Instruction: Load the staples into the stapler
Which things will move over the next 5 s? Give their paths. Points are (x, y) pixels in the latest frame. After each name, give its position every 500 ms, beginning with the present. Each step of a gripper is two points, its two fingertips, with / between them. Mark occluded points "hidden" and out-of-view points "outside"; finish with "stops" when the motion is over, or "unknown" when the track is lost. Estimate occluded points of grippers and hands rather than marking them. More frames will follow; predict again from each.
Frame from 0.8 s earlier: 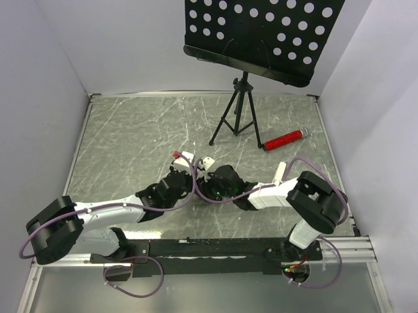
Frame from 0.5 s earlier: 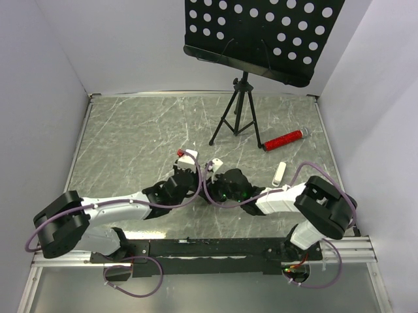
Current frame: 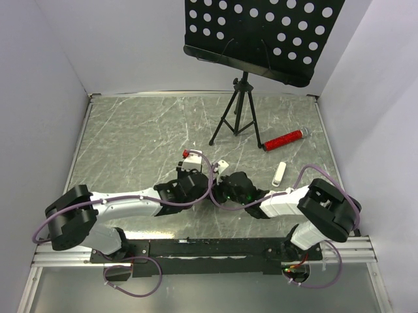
black stapler: (202, 188) (202, 189) (199, 188) (199, 188) (199, 189) (200, 189) (199, 184) (197, 181) (197, 181) (197, 183) (196, 186)
robot's left gripper: (187, 171)/(194, 172) (185, 173)/(193, 173) (179, 174)/(187, 174) (186, 178)/(199, 182) (185, 182)/(204, 187) (186, 185)/(206, 193) (172, 174)/(194, 173) (140, 162)/(163, 157) (121, 156)/(145, 150) (115, 156)/(140, 149) (115, 155)/(140, 148)
robot's right gripper: (203, 192)/(208, 187) (206, 195)/(209, 192) (198, 193)/(200, 191) (196, 191)/(198, 189) (202, 190)/(208, 186) (205, 195)/(212, 189) (205, 195)/(216, 186) (197, 185)/(210, 177) (202, 184)/(206, 182) (201, 191)/(205, 188) (199, 193)/(204, 190)

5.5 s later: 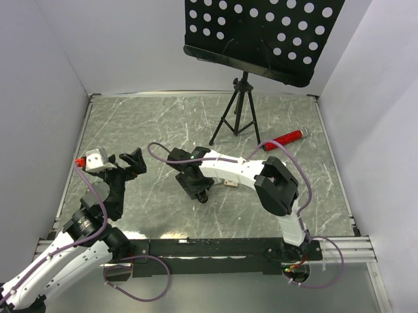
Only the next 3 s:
black stapler: (195, 188) (196, 188) (222, 181) (254, 177) (262, 177) stops
robot's left gripper: (114, 154)/(139, 148) (114, 154)/(138, 148) (113, 154)/(137, 148) (112, 155)/(136, 147) (111, 155)/(135, 147) (93, 156)/(115, 145) (72, 153)/(95, 141)
robot's right gripper: (197, 197)/(208, 189) (197, 192)/(203, 188) (208, 180)/(214, 177) (258, 188)/(264, 189) (255, 174)/(267, 178) (287, 144)/(308, 156) (302, 159)/(324, 169)

